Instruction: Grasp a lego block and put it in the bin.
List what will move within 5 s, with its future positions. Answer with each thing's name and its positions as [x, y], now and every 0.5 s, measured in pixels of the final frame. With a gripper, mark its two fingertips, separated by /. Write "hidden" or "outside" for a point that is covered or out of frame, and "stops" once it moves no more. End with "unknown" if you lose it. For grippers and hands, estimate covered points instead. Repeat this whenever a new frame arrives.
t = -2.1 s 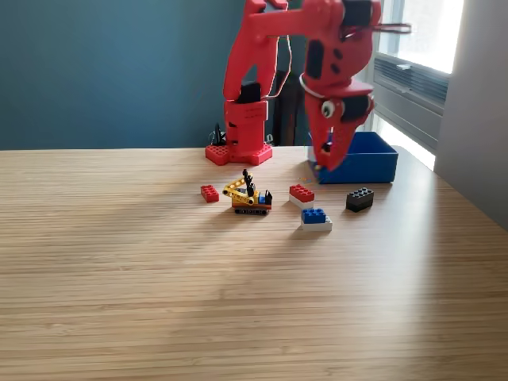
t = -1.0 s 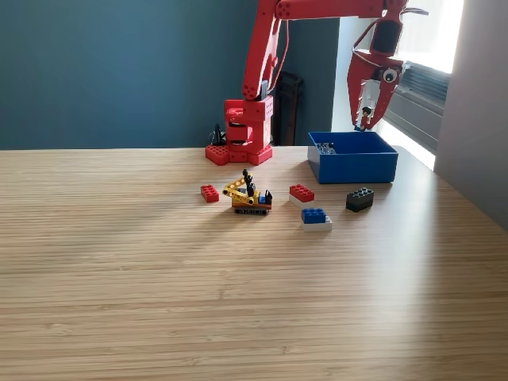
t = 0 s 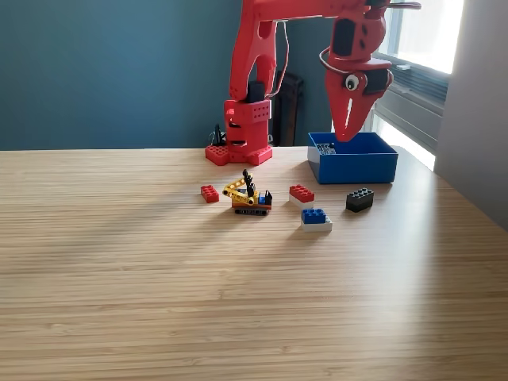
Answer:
yellow lego excavator: [248, 196] [248, 196] [248, 196] [248, 196] [248, 196] [249, 196] [249, 195] [251, 195] [254, 191] [278, 167] [332, 127]
gripper: [344, 142]/[344, 142] [320, 155]/[320, 155] [292, 167]/[292, 167] [268, 167]/[268, 167] [231, 156]/[231, 156] [228, 156]/[229, 159] [243, 174]/[242, 185] [245, 200]/[242, 212] [247, 204]/[245, 210] [256, 170]/[255, 176] [320, 133]/[326, 136]

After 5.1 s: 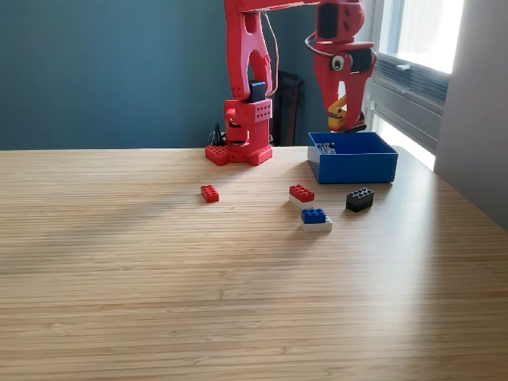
yellow lego excavator: [346, 117] [356, 124] [356, 144] [356, 154] stops
gripper: [337, 126]/[345, 128] [349, 118]/[359, 120] [346, 121]/[367, 124] [338, 126]/[338, 126] [285, 137]/[285, 137] [271, 142]/[271, 142] [268, 153]/[268, 153] [269, 158]/[270, 158] [272, 166]/[272, 166] [279, 169]/[279, 169] [280, 172]/[280, 172]

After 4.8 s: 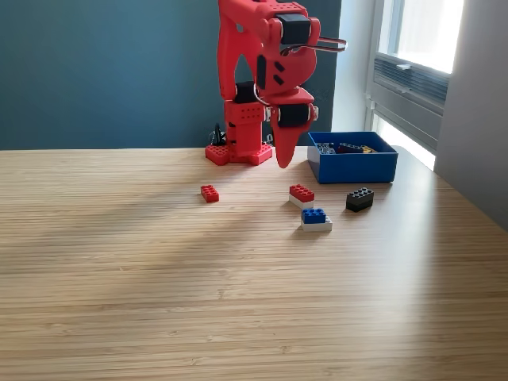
red and white lego block: [302, 196] [302, 196] [302, 196] [302, 196] [302, 196] [302, 196] [302, 194] [313, 173] [355, 139] [357, 132] [344, 155]
gripper: [283, 169]/[283, 169] [278, 176]/[278, 176] [282, 179]/[282, 179] [317, 172]/[309, 176] [307, 187]/[297, 194] [300, 198]/[294, 203] [299, 198]/[296, 201] [308, 178]/[308, 182] [351, 143]/[355, 146] [357, 131]/[363, 133] [346, 137]/[369, 145]

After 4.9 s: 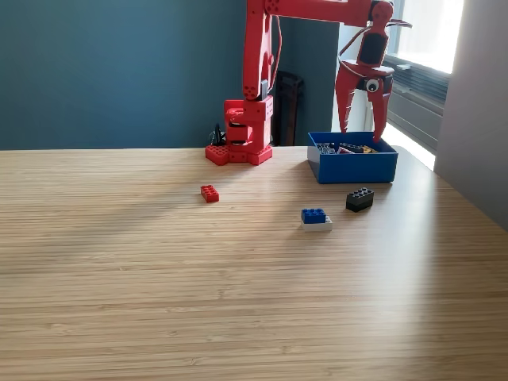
blue and white lego block: [316, 220] [316, 220] [316, 220] [316, 220] [316, 220] [316, 220] [316, 220] [316, 217] [320, 201] [341, 167] [366, 131]
gripper: [347, 136]/[369, 144] [338, 144]/[338, 144] [306, 155]/[306, 155] [293, 158]/[293, 158] [288, 181]/[288, 181] [293, 190]/[308, 196] [303, 201]/[316, 209] [301, 222]/[304, 225] [299, 211]/[302, 215] [325, 171]/[329, 175] [359, 133]/[365, 134]

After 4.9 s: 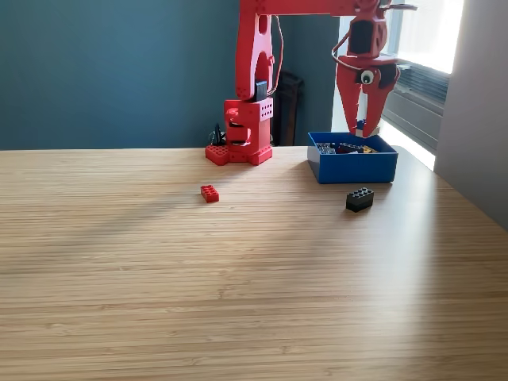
blue and white lego block: [366, 128] [367, 146] [367, 156] [367, 156] [367, 156] [367, 156] [367, 156] hidden hidden hidden hidden
black lego block: [360, 199] [360, 199] [360, 199] [360, 199] [360, 199] [360, 199] [360, 199] [360, 199] [356, 198] [351, 191] [351, 169]
gripper: [355, 136]/[361, 138] [357, 131]/[370, 134] [352, 137]/[355, 138] [338, 143]/[338, 143] [345, 155]/[345, 155] [351, 168]/[373, 172] [336, 191]/[359, 200] [340, 208]/[354, 215] [349, 204]/[363, 210] [351, 200]/[356, 203] [355, 165]/[361, 167]

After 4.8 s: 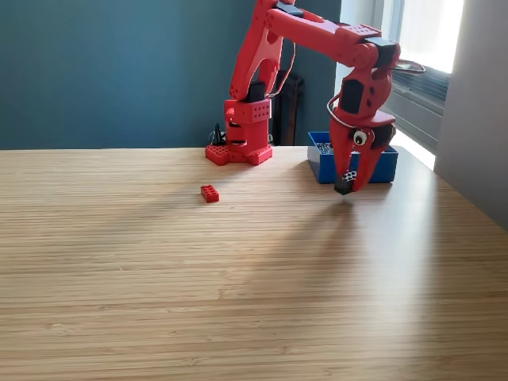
black lego block: [346, 183] [358, 149] [367, 127] [364, 152] stops
gripper: [346, 188]/[351, 191] [366, 136]/[373, 136] [367, 127]/[374, 127] [365, 132]/[395, 134] [343, 143]/[349, 144] [319, 150]/[324, 151] [253, 162]/[251, 166] [213, 172]/[192, 179] [215, 174]/[196, 179] [228, 176]/[209, 184] [223, 179]/[204, 187]

